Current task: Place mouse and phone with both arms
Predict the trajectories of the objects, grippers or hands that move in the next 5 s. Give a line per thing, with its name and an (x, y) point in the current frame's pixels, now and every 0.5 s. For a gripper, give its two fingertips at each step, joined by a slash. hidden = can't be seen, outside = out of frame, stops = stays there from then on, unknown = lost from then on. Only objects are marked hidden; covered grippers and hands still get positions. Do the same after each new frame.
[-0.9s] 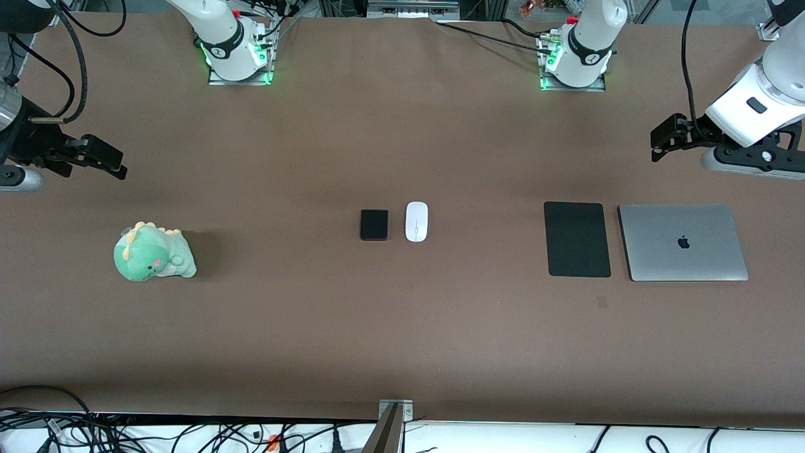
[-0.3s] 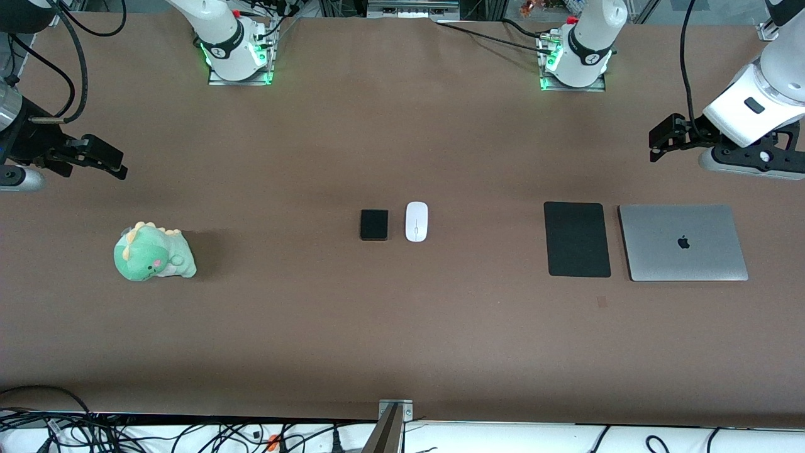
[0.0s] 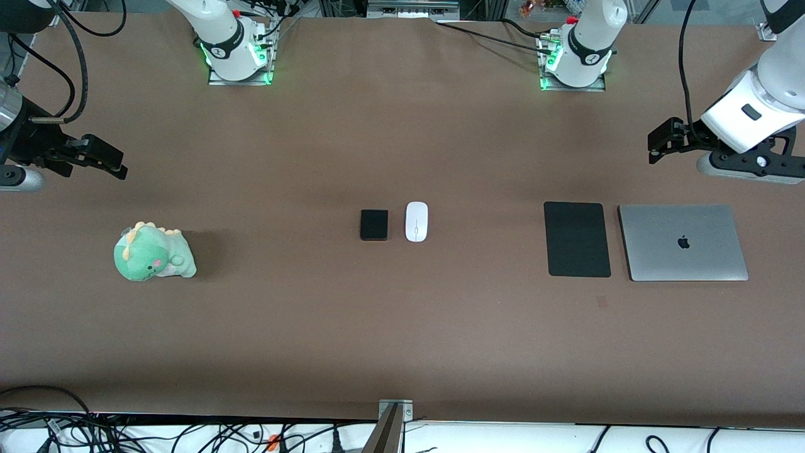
white computer mouse: (416, 221) (416, 221) (416, 221) (416, 221) hidden hidden hidden hidden hidden (585, 242) (579, 239)
robot's left gripper: (652, 159)/(705, 165) (604, 178)/(650, 187) (493, 215)/(532, 228) (409, 219)/(444, 227) (397, 225)/(429, 229) (399, 223)/(431, 226) (409, 225)/(429, 226) (493, 224)/(516, 221) (566, 242)/(589, 241) (571, 247)/(592, 250) (565, 244)/(585, 247)
robot's right gripper: (73, 172)/(123, 175) (73, 172)/(123, 174) (80, 172)/(129, 173) (86, 173)/(134, 174) (123, 174)/(170, 172) (132, 173)/(177, 171) (138, 174)/(184, 173) (167, 193)/(211, 192) (253, 213)/(292, 221) (325, 233)/(360, 240) (358, 226)/(391, 229)

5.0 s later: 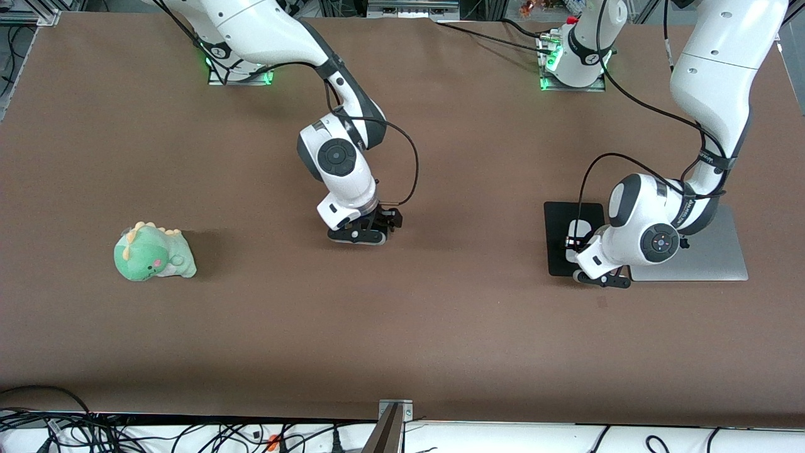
small black phone: (374, 224) (374, 224) (374, 224) (364, 230) (325, 250) (255, 253) (235, 244) stops
robot's left gripper: (565, 244)/(585, 247) (566, 247)/(599, 252) (612, 235)/(655, 240) (641, 223)/(692, 228) (644, 192)/(699, 198) (640, 201)/(691, 204) (660, 193)/(711, 194) (651, 182)/(703, 187) (650, 171)/(700, 176) stops
robot's right gripper: (358, 226)/(391, 229) (358, 223)/(390, 224) (362, 224)/(390, 224) (356, 223)/(382, 223) (311, 248)/(339, 247) (243, 247)/(272, 248) (221, 244)/(248, 244) (219, 241)/(246, 242) (215, 242)/(248, 243) (207, 241)/(243, 244) (143, 208)/(184, 208)

